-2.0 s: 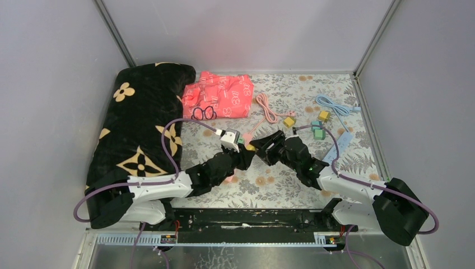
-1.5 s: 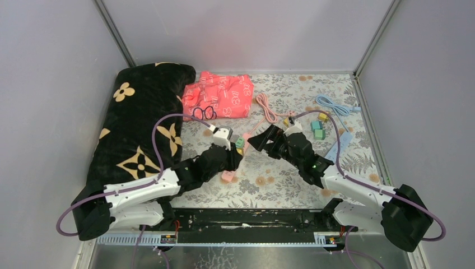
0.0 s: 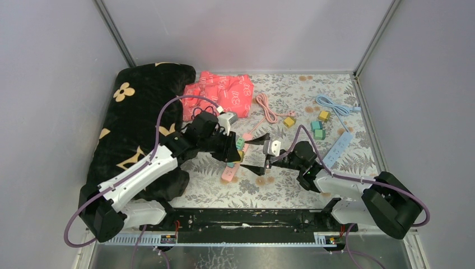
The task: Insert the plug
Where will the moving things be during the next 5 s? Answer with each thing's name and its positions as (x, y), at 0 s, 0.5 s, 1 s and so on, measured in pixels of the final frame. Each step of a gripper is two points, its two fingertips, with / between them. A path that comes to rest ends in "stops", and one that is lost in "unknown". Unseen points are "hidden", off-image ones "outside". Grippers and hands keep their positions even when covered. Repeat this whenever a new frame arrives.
yellow cube plug: (240, 155) (241, 156) (242, 156) (243, 157) (243, 157) (243, 156) (245, 155) (244, 154) (235, 153) (229, 158) (225, 166)
robot's left gripper: (236, 156)/(241, 158) (238, 157)/(242, 159) (239, 157)/(243, 159) (239, 158)/(244, 159) (240, 158)/(245, 159) (236, 155)/(244, 157) (236, 153)/(245, 155) (241, 153)/(245, 154) (232, 151)/(237, 152) (221, 156)/(226, 157) (222, 162)/(227, 163)
robot's right gripper: (240, 164)/(244, 142) (240, 165)/(242, 149) (241, 163)/(242, 151) (240, 163)/(242, 151) (240, 162)/(241, 151) (240, 161)/(243, 150) (241, 159)/(244, 149) (241, 159)/(244, 148) (239, 161)/(246, 145) (240, 158)/(251, 149) (240, 163)/(251, 161)

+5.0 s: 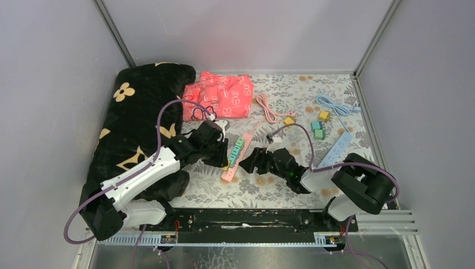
robot's right gripper: (240, 163)/(250, 162) (234, 164)/(243, 164) (236, 168)/(243, 168) (235, 169)/(241, 168) stops

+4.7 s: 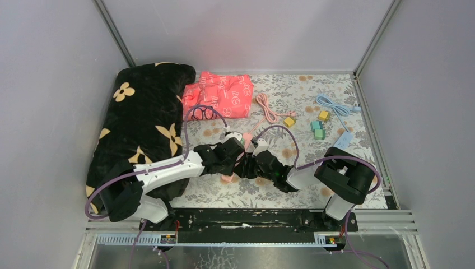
pink power strip: (237, 158) (237, 158) (237, 158) (237, 158) (237, 158) (237, 158) (237, 158) (237, 157) (234, 153) (223, 135) (220, 132)
robot's left gripper: (226, 169)/(231, 171) (226, 170)/(232, 172) (226, 170)/(231, 172) (225, 171)/(230, 172) (226, 170)/(231, 171) (220, 167)/(238, 171) (216, 172)/(236, 175) (221, 173)/(236, 176) (221, 170)/(231, 171) (211, 149)/(221, 150) (204, 147)/(219, 146)
robot's right gripper: (234, 169)/(239, 169) (234, 169)/(239, 169) (234, 169)/(239, 169) (234, 169)/(239, 169) (234, 170)/(241, 169) (238, 169)/(250, 166) (259, 157)/(277, 153) (280, 153)/(300, 153) (281, 155)/(302, 154) (283, 155)/(304, 153) (287, 153)/(309, 152)

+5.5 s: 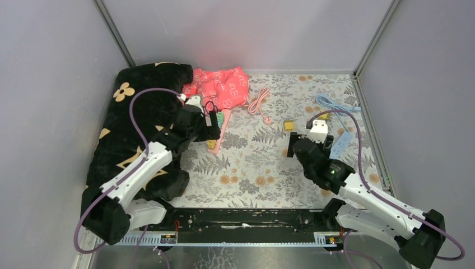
blue power strip: (336, 151) (336, 151) (336, 151) (336, 151) (337, 149) (337, 137) (333, 113) (305, 102) (286, 117) (277, 136) (271, 140)
robot's left gripper: (199, 132)/(219, 130) (188, 104)/(211, 106) (179, 113)/(202, 115) stops
robot's right gripper: (294, 143)/(317, 145) (312, 139)/(334, 145) (327, 143)/(346, 155) (328, 148)/(342, 159) (329, 151)/(338, 158) (335, 130)/(344, 137) (330, 105)/(338, 112) (299, 94)/(308, 98) (278, 115)/(287, 117) (271, 137)/(280, 140) (272, 151)/(281, 153)

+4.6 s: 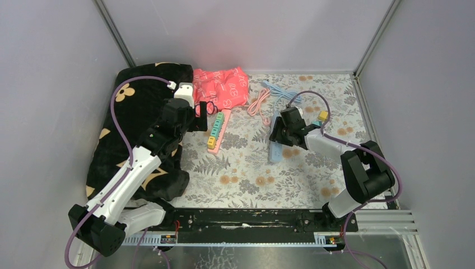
blue power strip: (276, 137) (271, 141) (266, 144) (262, 144) (258, 145) (255, 145) (255, 145) (255, 144) (249, 142) (250, 149) (257, 163)
robot's left gripper: (181, 115)/(204, 117) (182, 116)/(205, 117) (182, 116)/(205, 117) (182, 116)/(205, 116) (185, 126)/(207, 125) (180, 132)/(202, 128) (179, 131)/(201, 129) (178, 131)/(200, 131) (181, 131)/(203, 131) (182, 132)/(203, 132) (189, 134)/(210, 135)
robot's right gripper: (271, 138)/(280, 141) (272, 152)/(281, 153) (260, 147)/(269, 147) (258, 152)/(268, 151) (251, 162)/(266, 160) (258, 151)/(278, 150) (249, 135)/(266, 137) (248, 130)/(259, 132) (249, 128)/(254, 130) (256, 141)/(260, 144) (261, 150)/(266, 155)

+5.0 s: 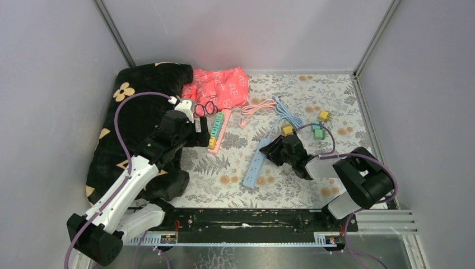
blue power strip: (257, 163) (259, 161) (259, 161) (259, 161) (251, 157) (243, 152) (241, 150) (239, 147) (241, 144) hidden hidden
robot's left gripper: (188, 134)/(209, 135) (212, 146)/(232, 150) (231, 158)/(250, 164) (243, 168)/(261, 175) (233, 163)/(242, 167) (227, 162)/(243, 170) (227, 155)/(246, 164) (221, 147)/(240, 153) (227, 148)/(239, 153) (236, 132)/(242, 135) (248, 83)/(255, 86)
robot's right gripper: (261, 150)/(265, 155) (266, 155)/(270, 159) (263, 153)/(267, 155) (264, 154)/(267, 155) (263, 152)/(267, 154) (273, 135)/(283, 137) (278, 129)/(290, 131) (283, 127)/(293, 128) (288, 120)/(297, 122) (289, 113)/(299, 115) (291, 112)/(302, 115)

